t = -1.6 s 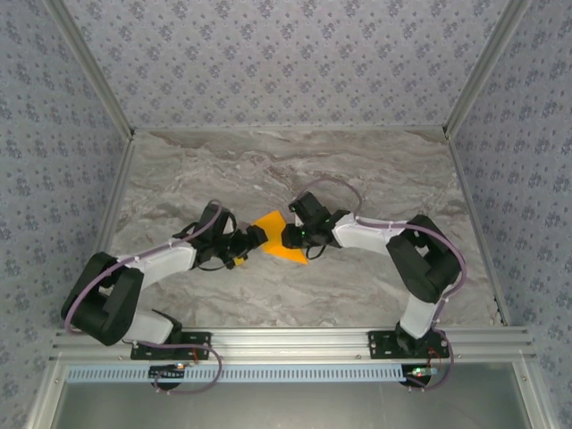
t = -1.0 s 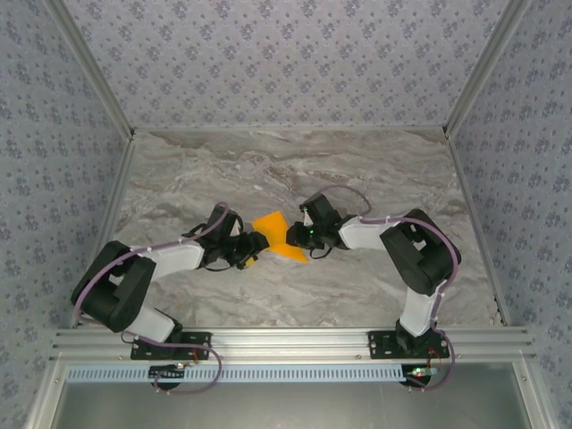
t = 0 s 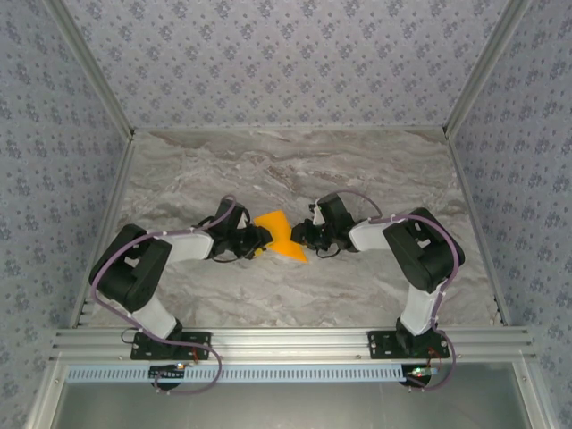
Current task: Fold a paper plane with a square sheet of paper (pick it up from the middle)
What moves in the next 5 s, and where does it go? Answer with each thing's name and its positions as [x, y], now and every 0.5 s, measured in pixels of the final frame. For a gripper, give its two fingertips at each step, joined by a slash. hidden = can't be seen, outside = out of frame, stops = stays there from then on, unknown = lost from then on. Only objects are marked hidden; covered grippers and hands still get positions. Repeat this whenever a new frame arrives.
orange paper sheet: [276, 238] [277, 237] [278, 235] [278, 235] [276, 234] [275, 234] [275, 233] [266, 233] [265, 239] [265, 247] [263, 251]
robot's left gripper: [265, 248]/[272, 242] [272, 242]/[276, 238] [274, 242]/[275, 240] [273, 240]/[275, 239] [273, 241]/[274, 240] [273, 240]/[274, 239] [273, 240]/[274, 239] [253, 230]/[259, 222] [241, 243]/[247, 233] [252, 251]/[258, 244] [256, 255]/[261, 249]
robot's right gripper: [290, 239]/[295, 241] [289, 239]/[294, 241] [286, 244]/[301, 244] [282, 261]/[297, 245] [281, 259]/[292, 243] [282, 255]/[289, 244] [281, 251]/[285, 244] [282, 250]/[282, 249] [283, 249]/[283, 249] [278, 253]/[278, 253] [273, 256]/[273, 256]

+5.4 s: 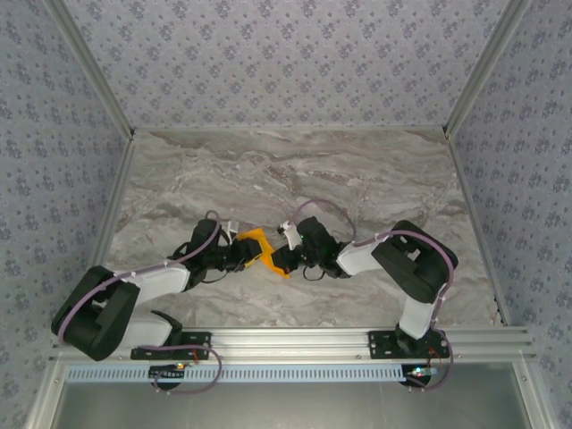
robot's right gripper: [270, 258]/[270, 258] [268, 259]/[269, 259] [268, 262]/[269, 262] [268, 263]/[272, 262] [272, 264]/[276, 262] [273, 267]/[274, 267] [273, 268]/[276, 267] [276, 269]/[278, 269] [276, 273]/[277, 273] stops

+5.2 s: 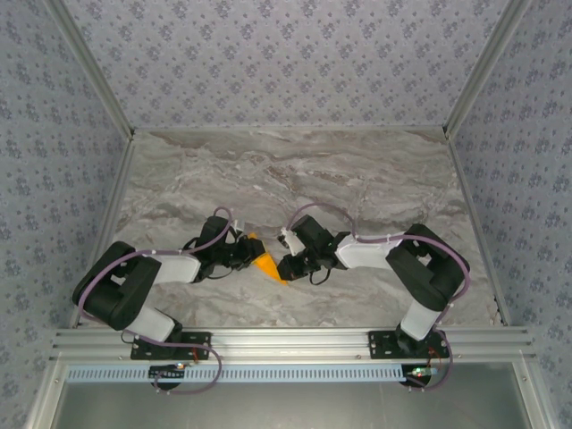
robot's left gripper: [263, 253]/[267, 250] [263, 255]/[266, 252] [262, 257]/[265, 254] [262, 257]/[265, 254] [261, 258]/[265, 255] [262, 257]/[265, 255] [260, 257]/[264, 254] [259, 261]/[262, 258] stops
robot's right gripper: [279, 276]/[280, 275] [278, 278]/[280, 277] [278, 278]/[281, 277] [278, 280]/[281, 279] [269, 267]/[274, 265] [268, 268]/[273, 267] [269, 270]/[272, 269] [269, 271]/[271, 270] [268, 271]/[270, 270] [268, 269]/[273, 268] [274, 275]/[278, 274]

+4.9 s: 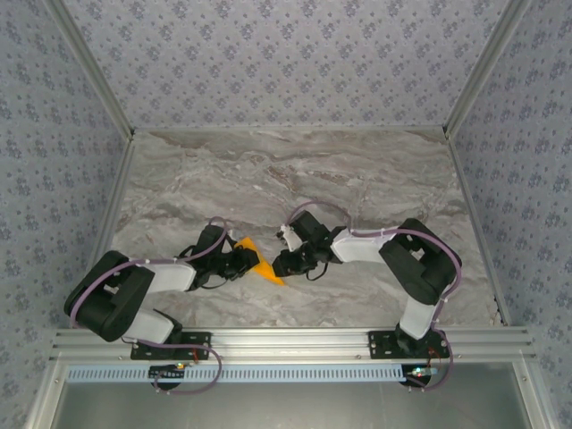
robot's right gripper: [274, 274]/[279, 273] [275, 276]/[277, 276] [273, 275]/[277, 274] [275, 279]/[278, 278] [273, 279]/[277, 278] [273, 279]/[274, 279] [271, 281]/[274, 280] [271, 283]/[284, 273] [275, 281]/[288, 269] [277, 270]/[291, 260] [273, 262]/[283, 258]

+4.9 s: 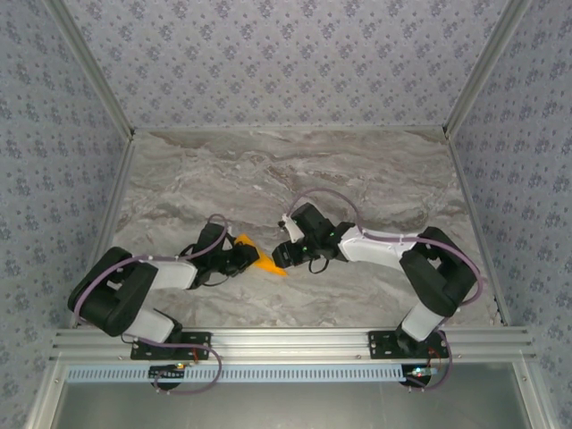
robot's right gripper: [274, 261]/[285, 257] [270, 269]/[277, 267] [271, 275]/[275, 274] [270, 279]/[273, 278] stops

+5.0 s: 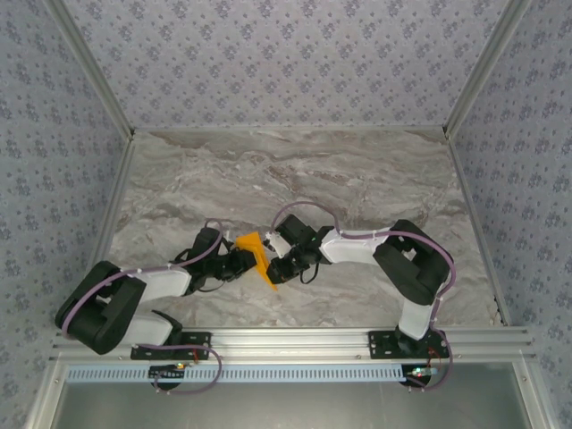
robot's right gripper: [270, 280]/[272, 279] [272, 280]/[273, 279] [272, 280]/[273, 279] [271, 280]/[274, 279] [265, 270]/[267, 269] [261, 278]/[262, 278] [260, 280]/[261, 280] [271, 275]/[271, 275] [277, 261]/[278, 261] [281, 270]/[282, 270] [279, 262]/[280, 262]

